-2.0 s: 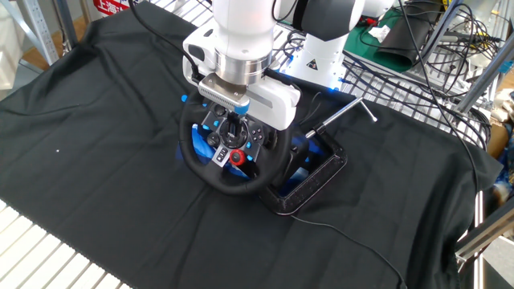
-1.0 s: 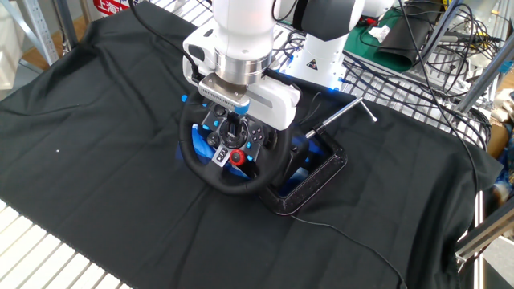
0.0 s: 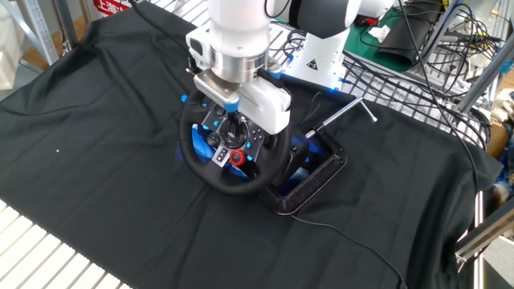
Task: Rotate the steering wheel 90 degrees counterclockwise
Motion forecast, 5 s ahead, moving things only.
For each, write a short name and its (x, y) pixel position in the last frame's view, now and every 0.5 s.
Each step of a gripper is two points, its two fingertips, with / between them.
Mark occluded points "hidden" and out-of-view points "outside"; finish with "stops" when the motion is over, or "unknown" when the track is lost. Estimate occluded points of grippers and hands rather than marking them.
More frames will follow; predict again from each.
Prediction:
gripper: (236, 133)/(236, 133) (241, 132)/(241, 132) (255, 125)/(255, 125) (266, 117)/(266, 117) (275, 122)/(275, 122) (277, 129)/(277, 129) (277, 133)/(277, 133) (277, 133)/(277, 133) (278, 135)/(278, 135) (276, 134)/(276, 134) (285, 132)/(285, 132)

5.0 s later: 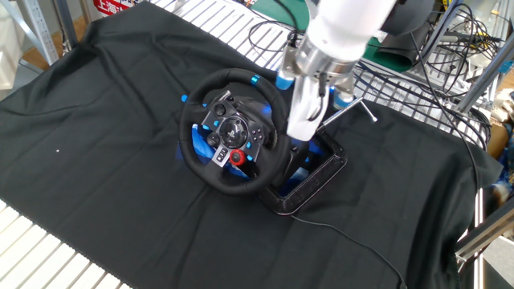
gripper: (285, 132)/(285, 132) (298, 129)/(298, 129) (299, 137)/(299, 137) (297, 136)/(297, 136) (295, 137)/(295, 137) (293, 138)/(293, 138) (293, 138)/(293, 138) (293, 138)/(293, 138) (296, 130)/(288, 147) (299, 128)/(284, 151) (300, 130)/(283, 150)

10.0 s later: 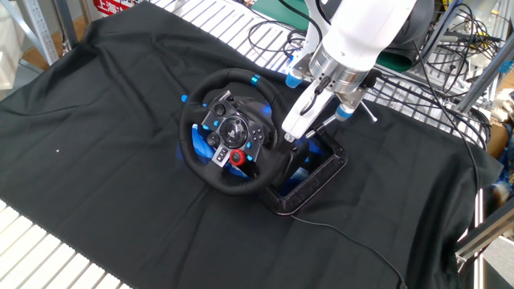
gripper: (300, 130)/(283, 151) (300, 129)/(282, 150) (300, 129)/(282, 150) (300, 129)/(283, 151) (299, 128)/(281, 149) (299, 129)/(281, 149) (299, 129)/(282, 150) (300, 129)/(283, 151) (298, 123)/(286, 148) (296, 116)/(291, 145) (292, 111)/(294, 142)

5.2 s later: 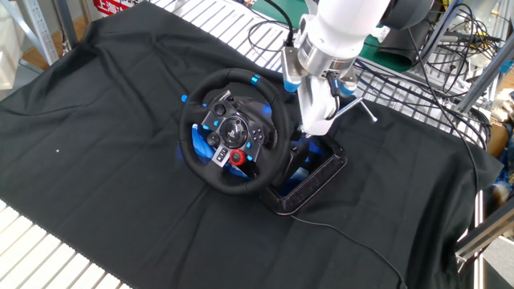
gripper: (290, 108)/(294, 140) (285, 102)/(289, 135) (288, 103)/(285, 134) (286, 106)/(278, 135) (286, 106)/(278, 135) (286, 106)/(278, 135) (284, 113)/(280, 128) (282, 103)/(279, 118) (276, 90)/(276, 105) (278, 92)/(277, 105) (283, 99)/(281, 110)

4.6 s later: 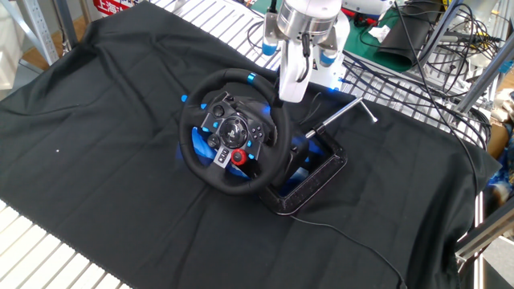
gripper: (278, 92)/(277, 105) (283, 99)/(281, 110) (284, 109)/(281, 118) (286, 112)/(281, 119) (287, 113)/(282, 118) (293, 116)/(288, 119) (293, 124)/(290, 127) (291, 126)/(289, 127) stops

